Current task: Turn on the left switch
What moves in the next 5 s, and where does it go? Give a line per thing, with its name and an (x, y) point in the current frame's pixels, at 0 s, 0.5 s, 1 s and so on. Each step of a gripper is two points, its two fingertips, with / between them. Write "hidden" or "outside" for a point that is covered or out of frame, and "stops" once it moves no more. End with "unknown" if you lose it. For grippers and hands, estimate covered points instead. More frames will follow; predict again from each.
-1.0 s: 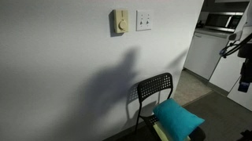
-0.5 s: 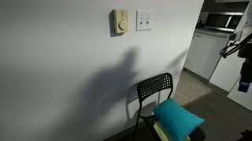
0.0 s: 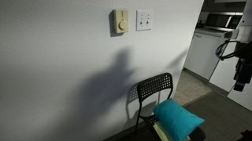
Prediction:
gripper: (237, 80)/(238, 90) (207, 64)/(209, 77) (191, 51)/(193, 65) (187, 48)/(190, 62) (171, 44)/(176, 57) (167, 44)/(171, 57) (160, 36)/(165, 51) (153, 31)/(157, 44) (145, 30)/(148, 43) (139, 29)/(141, 41) (139, 28)/(141, 41)

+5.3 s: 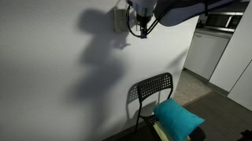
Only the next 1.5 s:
gripper: (141, 25)/(142, 38) (144, 25)/(145, 38) (144, 25)/(144, 37) (144, 21)/(144, 34)

